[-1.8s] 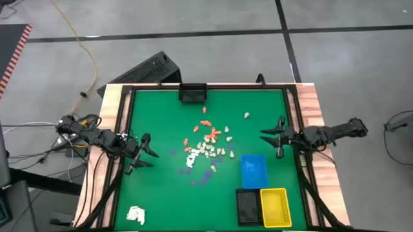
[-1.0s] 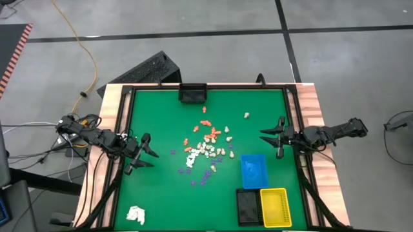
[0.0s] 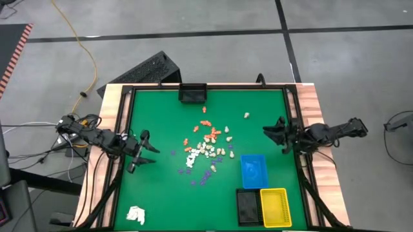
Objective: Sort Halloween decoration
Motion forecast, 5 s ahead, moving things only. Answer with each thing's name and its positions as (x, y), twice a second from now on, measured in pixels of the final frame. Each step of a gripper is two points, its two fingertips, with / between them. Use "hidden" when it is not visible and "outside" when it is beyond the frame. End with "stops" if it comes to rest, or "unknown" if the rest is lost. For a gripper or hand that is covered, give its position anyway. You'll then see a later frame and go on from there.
robot's left gripper: (160, 151)/(157, 159) (159, 138)/(158, 145) (157, 127)/(158, 133) stops
robot's right gripper: (261, 132)/(260, 128) (262, 123)/(263, 119) (253, 112)/(260, 107) (244, 109)/(253, 106) (237, 115)/(245, 113) (236, 114)/(244, 113) (248, 111)/(256, 110) (247, 115)/(255, 116) (251, 117)/(252, 117) (246, 117)/(246, 117) (246, 109)/(246, 109)

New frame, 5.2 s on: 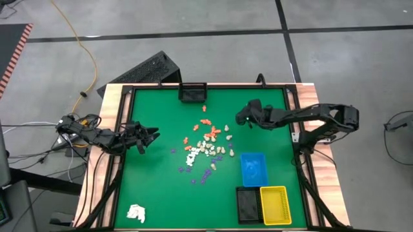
robot's right gripper: (247, 110)/(249, 109) (246, 111)/(255, 110) (248, 113)/(255, 113) (249, 114)/(251, 114) (234, 106)/(236, 106) (206, 98)/(208, 97) (196, 95)/(198, 93) (191, 96)/(198, 92) (227, 110)/(231, 103) (231, 123)/(236, 118) (224, 126)/(229, 121)

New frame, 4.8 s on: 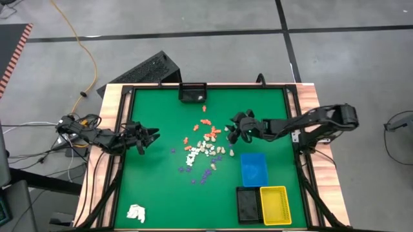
beige miniature skull: (226, 128) (226, 128) (226, 128) (224, 126) (221, 123) hidden hidden (198, 113) hidden hidden (197, 113)
robot's right gripper: (226, 125)/(230, 120) (224, 128)/(229, 123) (224, 128)/(228, 125) (224, 125)/(225, 125) (214, 112)/(214, 111) (198, 94)/(198, 94) (192, 93)/(196, 90) (194, 107)/(198, 102) (195, 115)/(199, 110) (196, 116)/(199, 111) (198, 115)/(201, 112)

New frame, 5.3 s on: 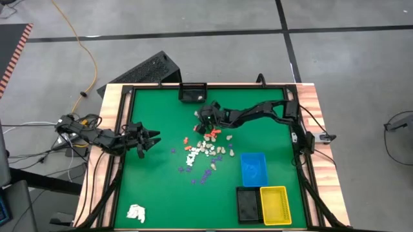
beige miniature skull: (196, 113) (197, 114) hidden hidden hidden hidden hidden hidden hidden (188, 94) (188, 95)
robot's left gripper: (160, 133)/(160, 138) (160, 133)/(160, 138) (160, 133)/(161, 138) (160, 133)/(161, 139) (160, 133)/(161, 139) (160, 133)/(161, 139) (160, 133)/(161, 139) (160, 133)/(161, 139) (160, 133)/(161, 139) (162, 141)/(161, 147) (166, 147)/(165, 154)
robot's right gripper: (198, 116)/(199, 115) (195, 117)/(198, 112) (193, 112)/(199, 106) (193, 110)/(198, 105) (193, 114)/(198, 109) (196, 113)/(198, 112) (192, 109)/(194, 108) (193, 95)/(194, 94) (192, 92)/(197, 89) (188, 100)/(191, 94) (232, 144)/(232, 137)

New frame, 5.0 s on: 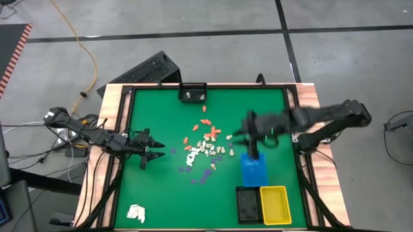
purple toy spider: (230, 145) (230, 145) hidden hidden hidden hidden hidden hidden hidden hidden (277, 202)
robot's right gripper: (232, 144)/(232, 137) (233, 149)/(235, 143) (230, 146)/(233, 141) (229, 147)/(232, 142) (229, 147)/(232, 142) (231, 145)/(231, 144) (229, 147)/(229, 146) (257, 181)/(257, 181) (280, 203)/(280, 203) (279, 206)/(282, 203) (237, 184)/(239, 178)

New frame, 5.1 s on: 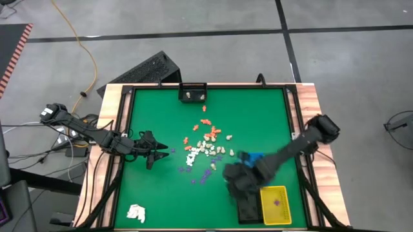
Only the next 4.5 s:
purple toy spider: (219, 159) hidden hidden hidden hidden hidden hidden hidden hidden (274, 213)
robot's right gripper: (229, 177)/(231, 171) (222, 162)/(222, 156) (219, 162)/(219, 157) (219, 163)/(219, 158) (219, 158)/(219, 158) (219, 157)/(219, 157) (245, 178)/(245, 178) (275, 198)/(275, 198) (276, 202)/(277, 199) (249, 187)/(250, 182)

